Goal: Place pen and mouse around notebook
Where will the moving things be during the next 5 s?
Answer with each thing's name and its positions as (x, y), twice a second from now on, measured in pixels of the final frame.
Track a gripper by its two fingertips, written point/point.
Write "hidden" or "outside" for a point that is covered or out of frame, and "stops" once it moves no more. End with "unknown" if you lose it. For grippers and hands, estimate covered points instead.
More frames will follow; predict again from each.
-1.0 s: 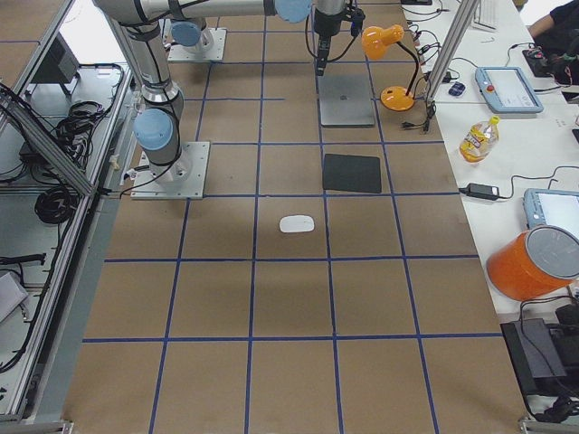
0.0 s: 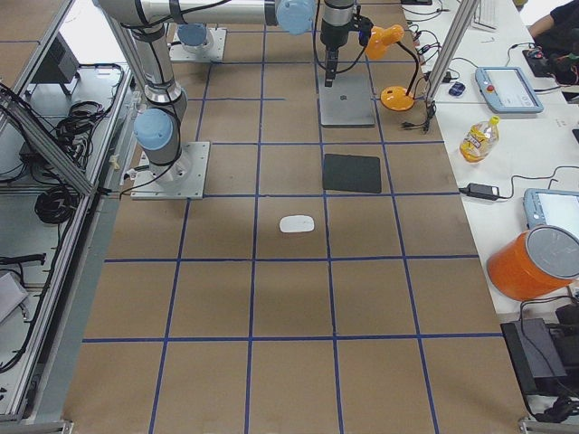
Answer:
white computer mouse: (297, 223) (297, 223) (297, 223) (297, 223) (297, 223) (297, 223) (298, 223) (312, 210) (338, 181) (351, 167) (351, 167)
pink pen: hidden hidden (292, 15) (292, 15) (292, 15) (292, 14) (292, 12) (290, 22) (286, 45) hidden hidden
right gripper: (328, 87)/(328, 80) (319, 144)/(319, 135) (310, 198)/(310, 187) (308, 214)/(308, 202) (305, 230)/(305, 217) (304, 235)/(304, 222) (306, 233)/(306, 221) (319, 220)/(319, 207) (345, 190)/(345, 179) (358, 172)/(358, 161) (358, 165)/(358, 155)
left gripper: outside outside (290, 8)/(290, 2) (290, 12)/(290, 7) (290, 16)/(290, 11) (290, 16)/(290, 12) (290, 14)/(290, 10) (288, 23)/(289, 20) (284, 45)/(288, 45) (285, 63)/(290, 64) (290, 76)/(295, 77)

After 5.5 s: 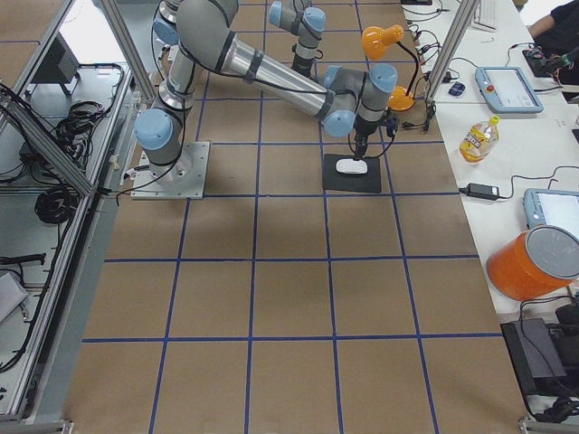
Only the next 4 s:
right gripper: (358, 159)/(357, 149) (336, 114)/(336, 105) (325, 99)/(325, 91) (316, 87)/(316, 80) (310, 80)/(310, 73) stops

